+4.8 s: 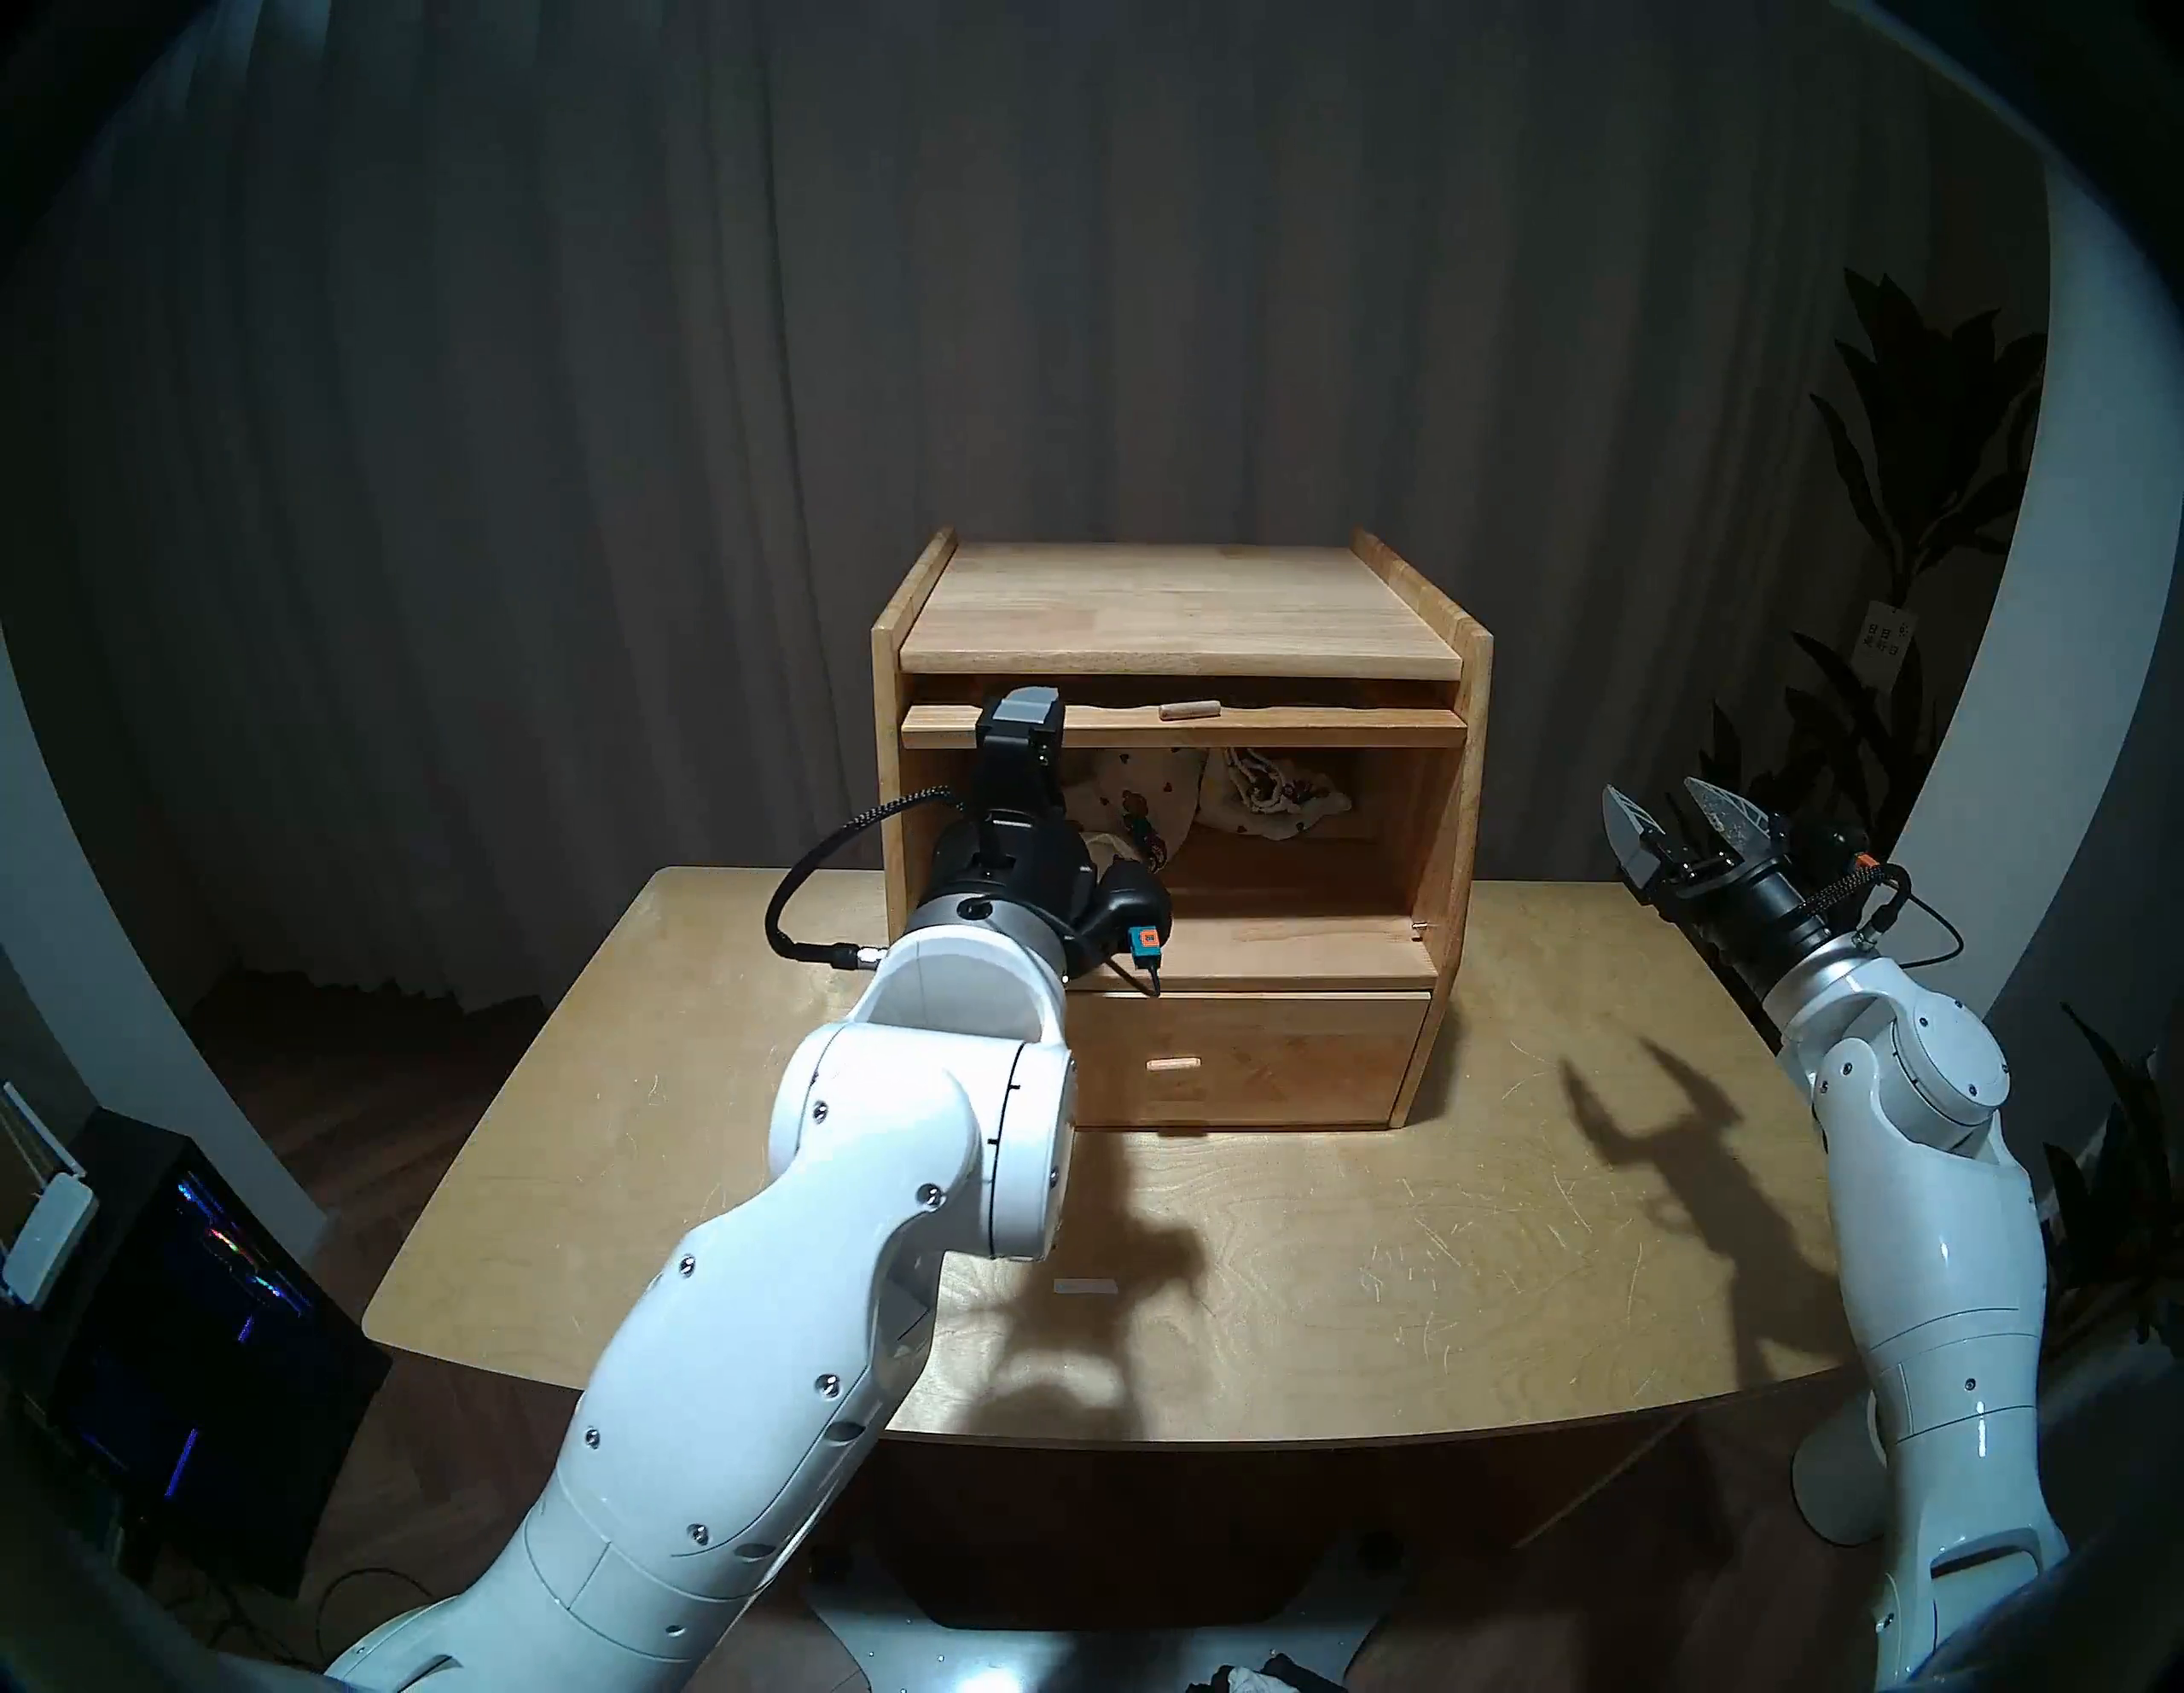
wooden cabinet door with ribbed glass: [1181, 710] [1181, 710] [1181, 710] [1181, 710] [1181, 710] [1181, 710] [1181, 715] [1183, 737] [1183, 761] [1181, 785] [1178, 809]
robot's left gripper: [1055, 695]/[1054, 807] [1031, 671]/[1022, 775] [994, 713]/[992, 817] [1009, 678]/[1007, 787] [1052, 710]/[1037, 804] [1026, 683]/[1016, 775] [1053, 656]/[1048, 723] [1044, 718]/[1044, 742] [1013, 769]/[1015, 791] [1005, 848]/[1007, 864] [892, 975]/[892, 979]

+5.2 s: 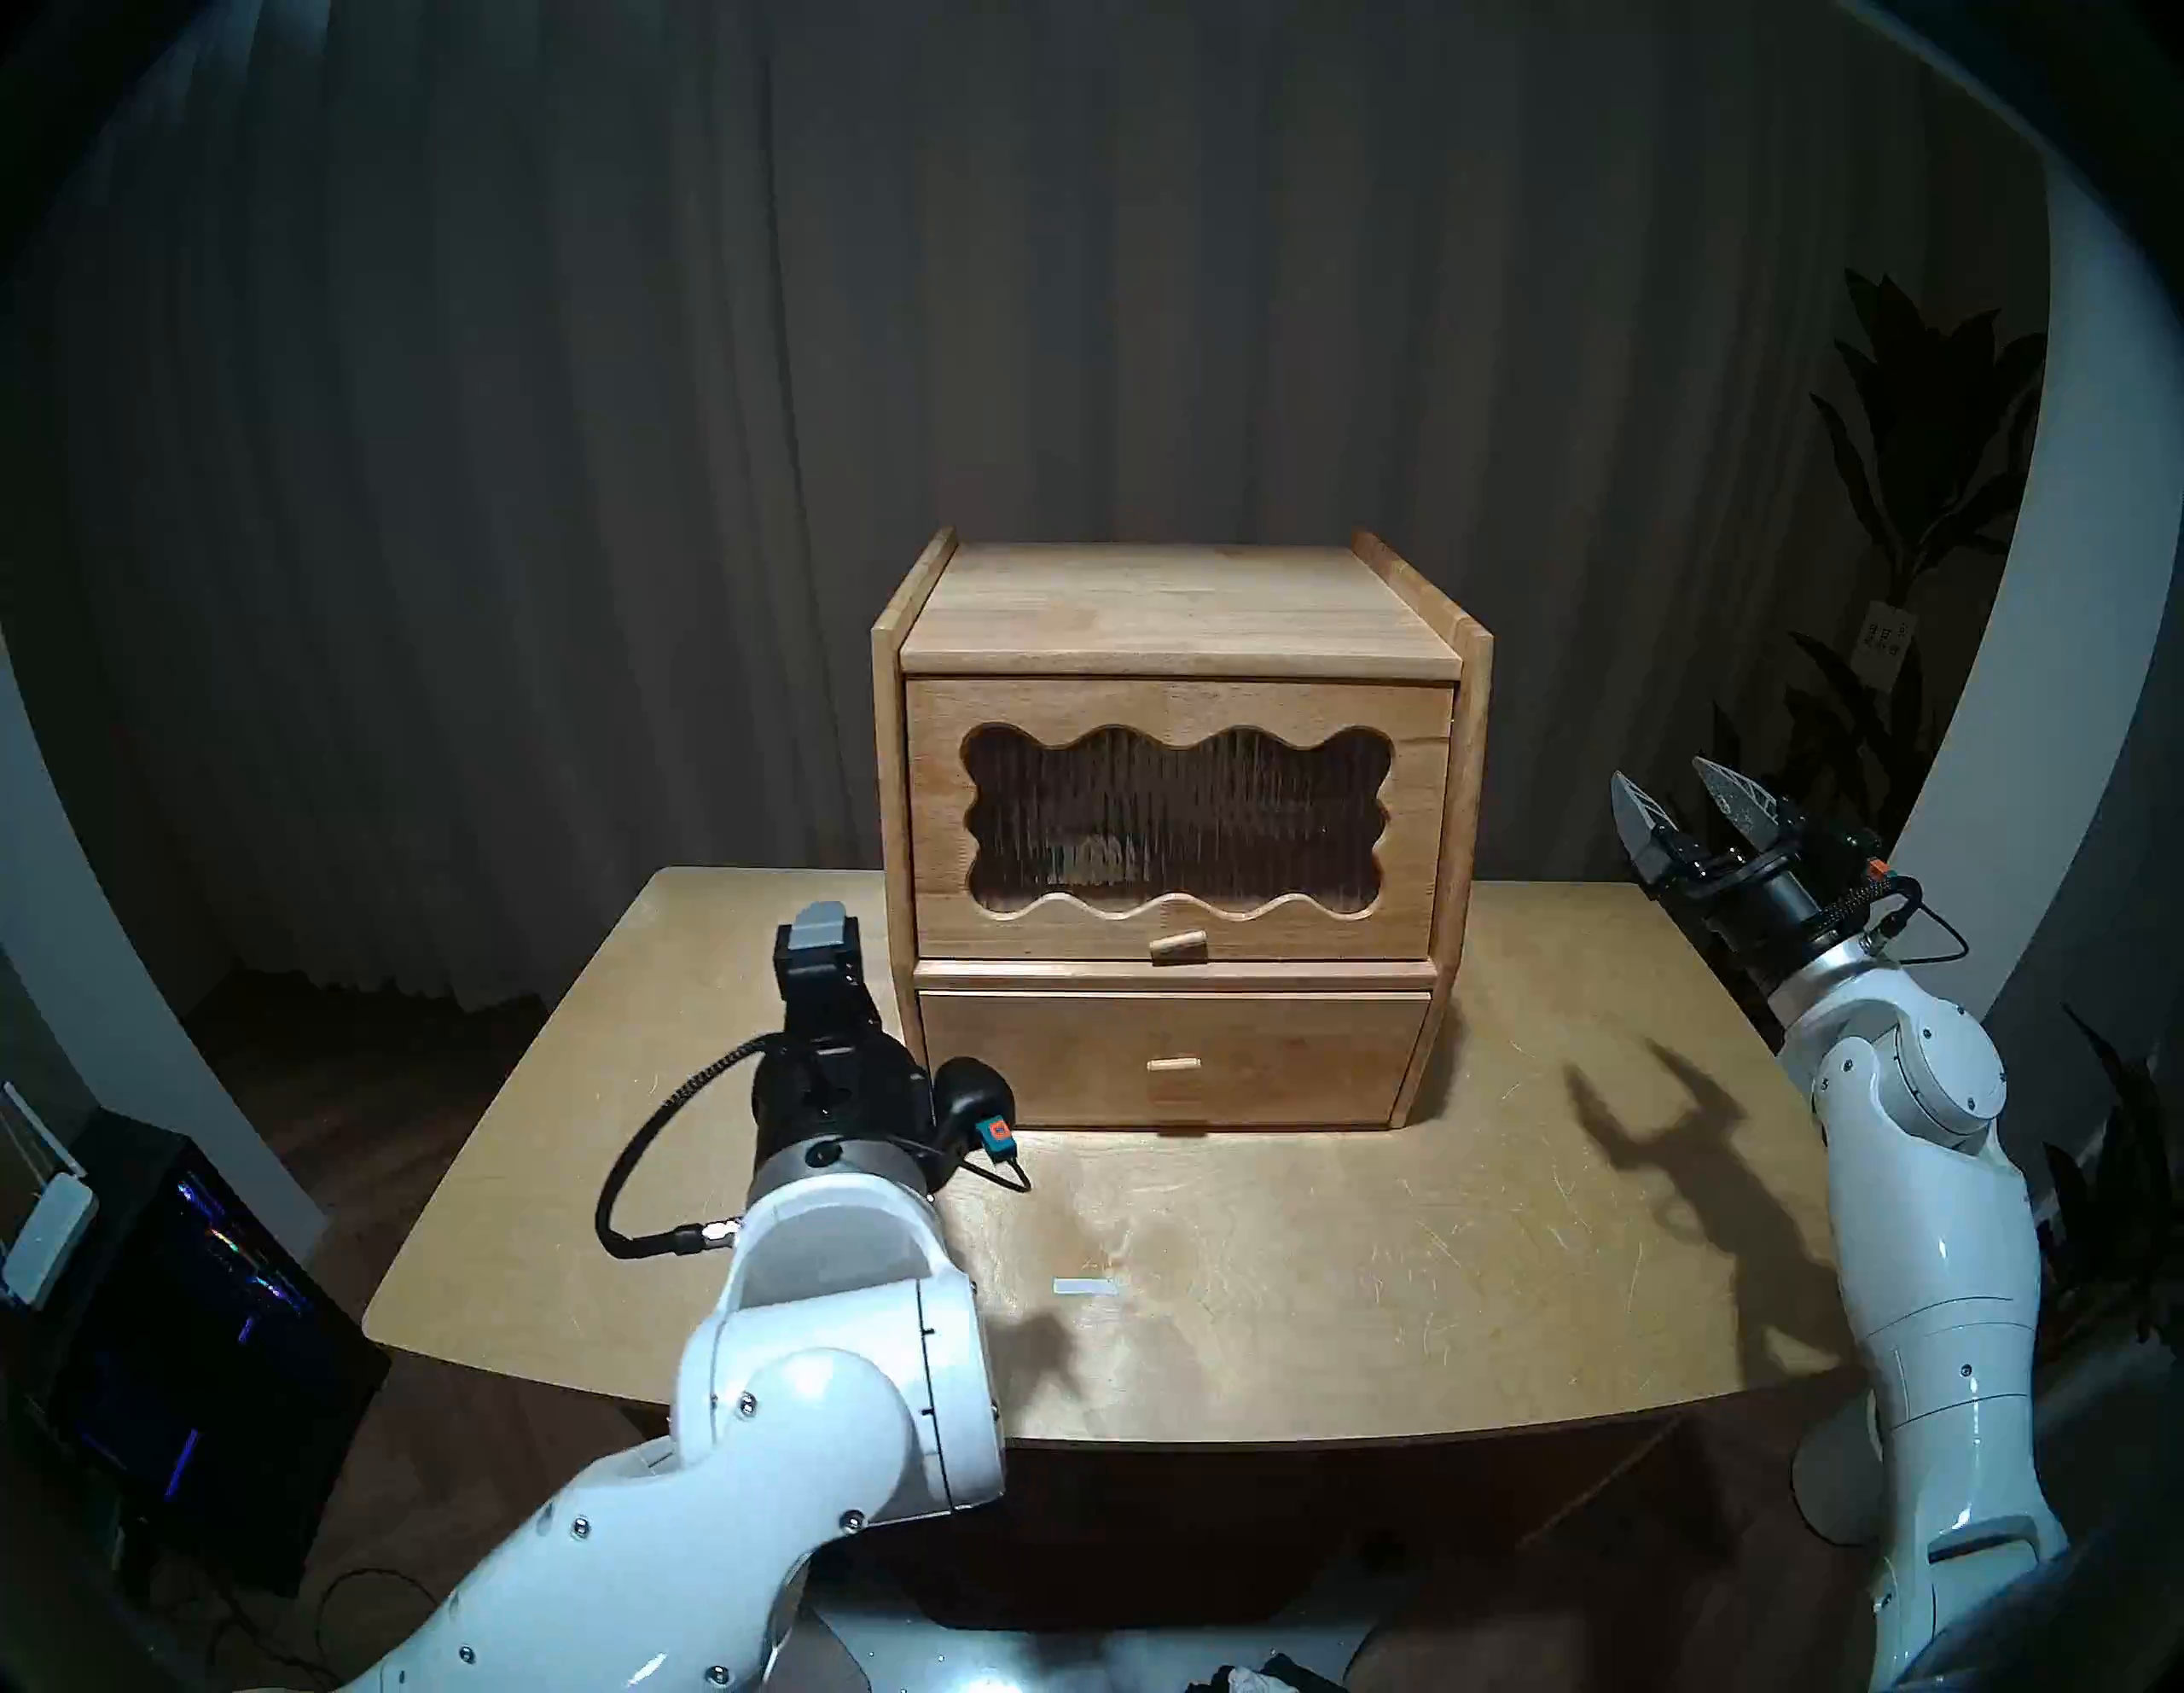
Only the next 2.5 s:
robot's left gripper: [841, 940]/[849, 991] [771, 810]/[827, 924] [757, 781]/[832, 889] [724, 730]/[816, 832] [694, 744]/[792, 838] [684, 726]/[784, 820]

